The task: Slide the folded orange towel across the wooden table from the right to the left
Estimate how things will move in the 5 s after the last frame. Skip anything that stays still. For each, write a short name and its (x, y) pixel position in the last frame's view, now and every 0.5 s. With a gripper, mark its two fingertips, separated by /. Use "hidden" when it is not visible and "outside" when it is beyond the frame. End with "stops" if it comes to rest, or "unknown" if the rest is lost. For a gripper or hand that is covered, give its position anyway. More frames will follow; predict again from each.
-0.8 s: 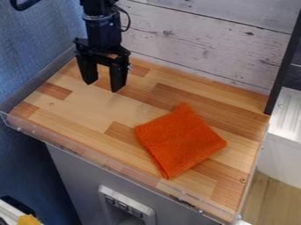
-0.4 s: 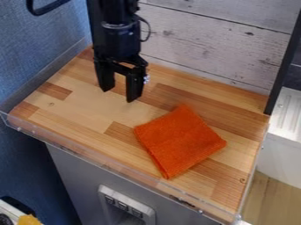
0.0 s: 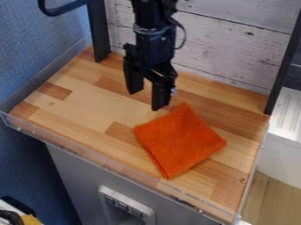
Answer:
folded orange towel: (179, 139) (179, 139) (179, 139) (179, 139) (179, 139) (169, 135) (153, 128) (136, 122) (123, 118) (117, 117) (114, 115)
black robot gripper: (135, 93)/(159, 109) (155, 101)/(174, 115) (175, 109)/(188, 121) (186, 124)/(194, 131) (187, 140)/(191, 142) (174, 139)/(178, 141) (157, 133)/(161, 134) (140, 127)/(145, 128) (127, 123)/(132, 125) (121, 121)/(126, 122) (118, 117)/(123, 118)

